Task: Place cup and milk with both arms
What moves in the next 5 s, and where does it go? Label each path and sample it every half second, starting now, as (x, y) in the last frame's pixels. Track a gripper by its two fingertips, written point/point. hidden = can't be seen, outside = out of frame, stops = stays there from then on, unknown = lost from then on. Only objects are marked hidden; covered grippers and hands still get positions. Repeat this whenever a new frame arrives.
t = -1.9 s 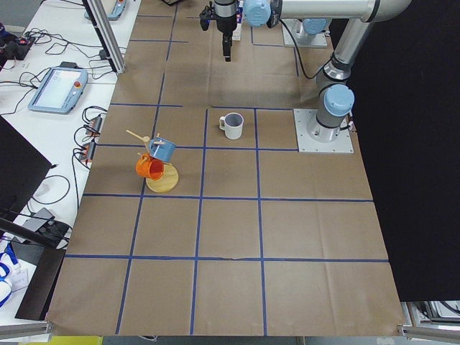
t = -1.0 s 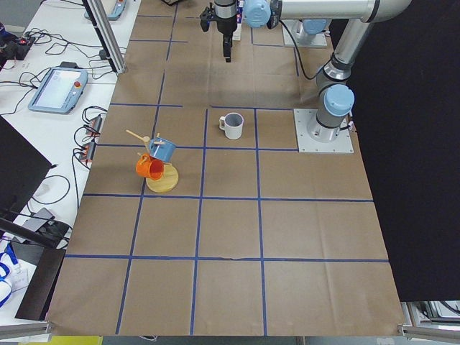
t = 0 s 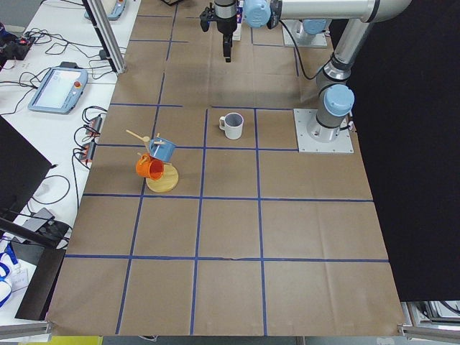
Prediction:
robot's left gripper: (229, 62)/(230, 48) (229, 62)/(230, 47) (227, 71)/(231, 56) (229, 93)/(235, 76) (229, 111)/(235, 94) (231, 122)/(237, 106) (230, 128)/(236, 112) (230, 131)/(236, 115) (230, 135)/(236, 119) (232, 135)/(235, 126) (233, 131)/(233, 130)

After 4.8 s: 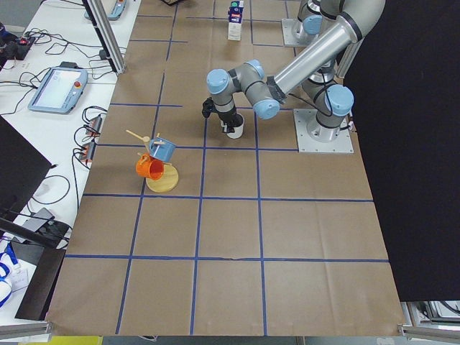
white mug: (233, 126) (230, 123) (220, 110) (207, 91) (197, 80) (189, 73) (185, 70) stops
robot's left gripper: (233, 132)/(234, 130) (232, 130)/(232, 129) (220, 116)/(221, 116) (209, 93)/(209, 93) (199, 81)/(199, 80) (188, 73)/(188, 72) (188, 72)/(188, 72) (190, 73)/(190, 71) (195, 74)/(195, 61) (216, 62)/(215, 49) (247, 50)/(247, 36)

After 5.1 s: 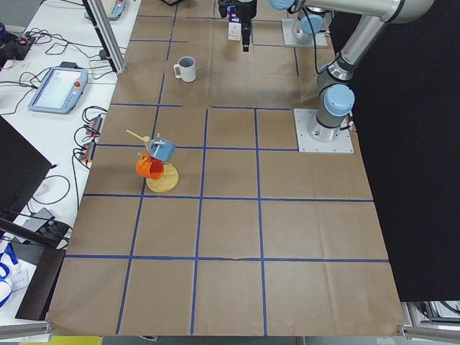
blue and white milk carton: (235, 21) (235, 21) (235, 21) (235, 21) (233, 19) (230, 16) (221, 13) (204, 9) (191, 10) (187, 25) (182, 39)
robot's left gripper: (249, 48)/(250, 34) (256, 49)/(259, 35) (257, 50)/(260, 36) (258, 52)/(260, 37) (260, 52)/(262, 38) (262, 54)/(264, 39) stops
robot's right gripper: outside outside (227, 8)/outside (232, 17)/(233, 8) (233, 18)/(234, 10) (232, 14)/(232, 11) (224, 3)/outside outside (184, 8)/(185, 5) (178, 32)/(178, 28) (177, 42)/(177, 38)

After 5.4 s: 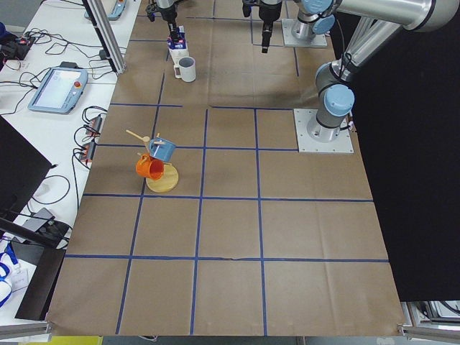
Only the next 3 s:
robot's right gripper: (178, 45)/(177, 41) (178, 46)/(177, 40) (178, 28)/(175, 18) outside outside outside outside

